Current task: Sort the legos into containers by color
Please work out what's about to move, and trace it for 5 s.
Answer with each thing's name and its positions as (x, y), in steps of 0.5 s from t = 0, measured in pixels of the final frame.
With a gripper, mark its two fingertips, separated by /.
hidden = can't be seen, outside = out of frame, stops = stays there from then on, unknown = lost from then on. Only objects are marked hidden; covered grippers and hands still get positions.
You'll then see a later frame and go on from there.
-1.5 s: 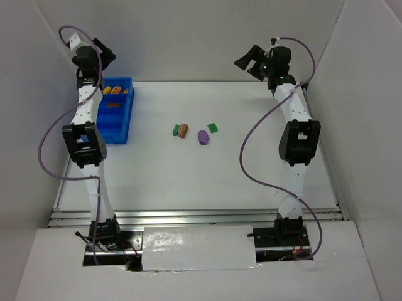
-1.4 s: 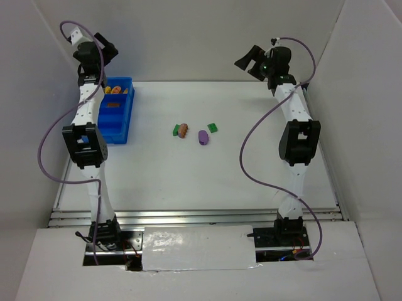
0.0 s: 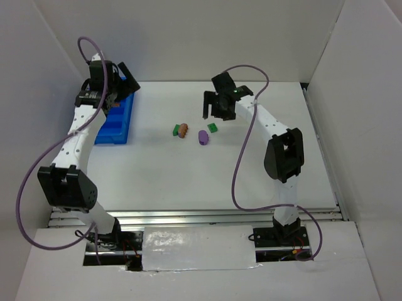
purple rounded lego: (203, 137) (203, 137) (203, 137) (203, 137) (203, 137) (192, 126) (182, 120) (180, 121) (182, 119) (166, 114) (129, 111)
robot's left gripper: (119, 96)/(137, 85) (129, 120)/(150, 112) (131, 123)/(152, 116) (136, 127)/(156, 120) (138, 127)/(159, 121) (155, 117)/(173, 109) (174, 123)/(186, 112) (178, 120)/(184, 114) (179, 119)/(185, 114) (171, 114)/(178, 110) (110, 111)/(117, 105)
robot's right gripper: (205, 118)/(224, 119) (201, 126)/(219, 126) (196, 128)/(212, 127) (199, 139)/(214, 137) (200, 139)/(209, 137) (190, 132)/(199, 130) (176, 127)/(184, 123) (176, 122)/(185, 118) (174, 121)/(186, 117) (173, 126)/(189, 119) (189, 128)/(203, 121)

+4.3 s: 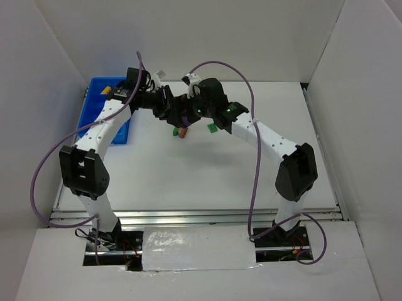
purple rounded lego: (183, 119) (147, 110) (109, 115) (101, 113) (103, 113) (104, 113) (104, 113) (106, 115) (108, 118) hidden hidden
robot's left gripper: (180, 118)/(185, 113) (146, 109)/(153, 104) (97, 116)/(105, 110) (92, 115)/(98, 109) (96, 113)/(102, 107) (97, 113)/(104, 107) (97, 113)/(103, 107) (98, 114)/(104, 108) (94, 111)/(107, 97) (137, 91)/(157, 83) (135, 107)/(155, 99)
robot's right gripper: (168, 120)/(184, 113) (183, 130)/(198, 123) (190, 133)/(205, 125) (190, 136)/(204, 129) (191, 137)/(205, 128) (192, 136)/(207, 127) (193, 135)/(208, 127) (193, 136)/(207, 127) (191, 136)/(205, 128) (200, 120)/(219, 119) (207, 120)/(224, 119)

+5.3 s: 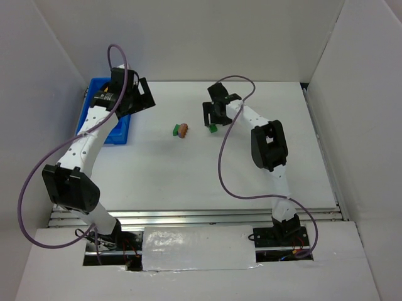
green square lego: (212, 128) (212, 128) (214, 125) (221, 115) (222, 114) (221, 114) (219, 117) (214, 125) (211, 130) stops
robot's left gripper: (131, 111)/(152, 103) (130, 115)/(151, 108) (132, 116)/(152, 108) (134, 117)/(154, 109) (134, 120)/(154, 113) (137, 113)/(156, 106) (135, 113)/(153, 105) (136, 117)/(153, 108) (137, 127)/(154, 119) (144, 135)/(159, 124) (144, 134)/(159, 123)
robot's right gripper: (208, 126)/(223, 124) (206, 130)/(216, 129) (208, 131)/(210, 131) (210, 107)/(227, 107) (214, 97)/(231, 95) (217, 95)/(230, 102) (208, 102)/(218, 113) (205, 117)/(216, 129) (208, 115)/(224, 118) (197, 125)/(214, 123) (204, 127)/(218, 126)

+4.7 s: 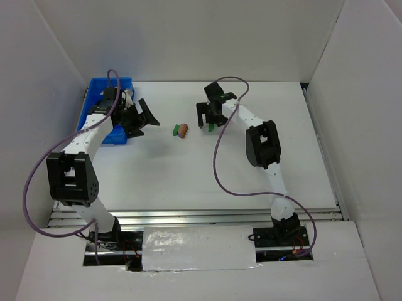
green square lego: (211, 127) (209, 128) (192, 126) (174, 124) (175, 122) (175, 120) (173, 115) (142, 114) (110, 123) (98, 125) (101, 130)
robot's left gripper: (144, 134)/(159, 124) (144, 133)/(159, 123) (151, 112)/(164, 100) (169, 119)/(179, 108) (170, 121)/(179, 111) (173, 117)/(178, 112) (176, 117)/(181, 112) (143, 109)/(149, 104) (100, 130)/(106, 124) (89, 124)/(94, 117) (87, 128)/(96, 115)
robot's right gripper: (201, 127)/(218, 125) (209, 126)/(213, 126) (187, 121)/(191, 121) (172, 122)/(176, 120) (174, 119)/(178, 117) (172, 118)/(176, 116) (165, 120)/(179, 114) (181, 125)/(195, 119) (195, 127)/(208, 122) (195, 127)/(207, 122) (193, 127)/(205, 123)

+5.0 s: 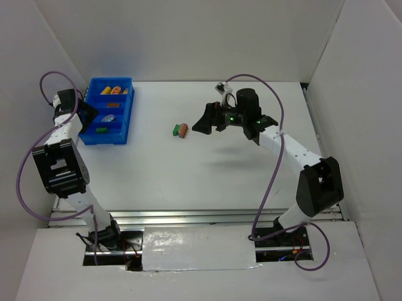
green sloped lego: (177, 130) (177, 130) (177, 130) (176, 130) (177, 131) hidden hidden hidden hidden hidden (204, 115)
brown rounded lego: (183, 130) (183, 130) (183, 130) (183, 131) (184, 132) (195, 125) (207, 123) (207, 124) hidden hidden (211, 119)
robot's left gripper: (87, 128)/(96, 115) (113, 98)/(131, 86) (164, 120)/(182, 120) (170, 129)/(188, 130) (174, 132)/(186, 133) (185, 123)/(195, 126) (199, 123)/(207, 129) (198, 123)/(206, 130) (198, 122)/(209, 132) (190, 108)/(201, 112) (197, 107)/(198, 107)
robot's right gripper: (193, 127)/(205, 123) (195, 112)/(211, 114) (228, 122)/(245, 132) (223, 125)/(239, 134) (219, 125)/(234, 134) (221, 108)/(232, 121) (206, 109)/(215, 122) (204, 118)/(208, 123) (201, 119)/(204, 123) (214, 116)/(217, 118) (214, 113)/(214, 113)

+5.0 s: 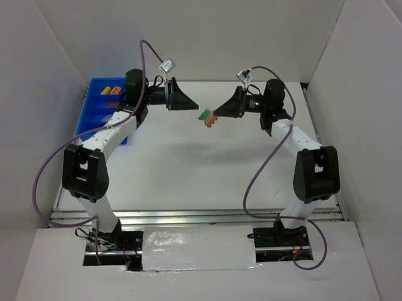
green sloped lego: (204, 115) (201, 113) (199, 112) (183, 101) (120, 99) (105, 125) (108, 138) hidden hidden hidden hidden
robot's left gripper: (197, 107)/(198, 107) (203, 114)/(204, 114) (202, 112)/(203, 112) (181, 97)/(181, 96) (110, 106)/(116, 99) (102, 129)/(105, 121) (100, 136)/(107, 118) (104, 120)/(114, 103) (183, 96)/(190, 89) (204, 107)/(204, 105) (205, 109)/(204, 108)
robot's right gripper: (214, 113)/(214, 113) (210, 111)/(209, 112) (209, 111)/(209, 111) (214, 113)/(214, 112) (217, 111)/(219, 112) (219, 111)/(222, 113) (217, 112)/(220, 114) (214, 112)/(217, 113) (206, 111)/(207, 111) (206, 113)/(206, 112) (209, 110)/(209, 109)

